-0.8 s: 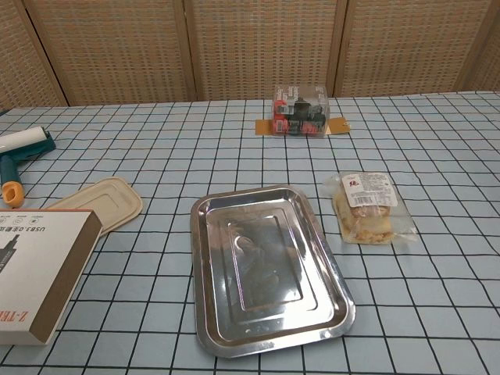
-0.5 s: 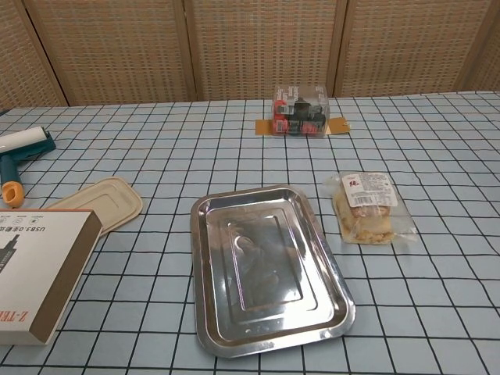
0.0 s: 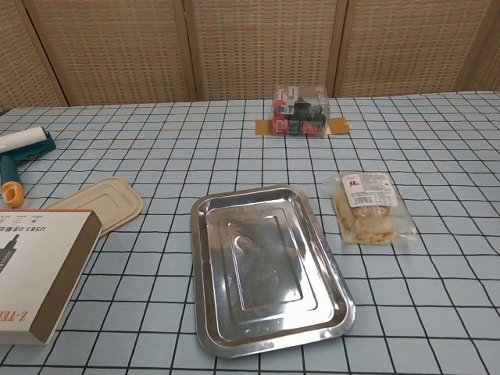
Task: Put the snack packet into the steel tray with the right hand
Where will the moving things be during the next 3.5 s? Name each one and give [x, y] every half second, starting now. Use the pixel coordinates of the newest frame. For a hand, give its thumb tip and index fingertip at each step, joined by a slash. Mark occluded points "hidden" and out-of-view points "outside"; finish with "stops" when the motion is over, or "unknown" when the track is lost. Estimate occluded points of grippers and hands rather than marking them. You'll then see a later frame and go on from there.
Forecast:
clear snack packet: [369, 208] [369, 208] [369, 208] [369, 208] [369, 208] [357, 207] [298, 213] [278, 254]
right robot hand: outside outside [470, 230]/[412, 138] [405, 236]/[359, 156] [383, 240]/[341, 168] [362, 226]/[336, 174] [303, 232]/[276, 174] [290, 249]/[242, 159]

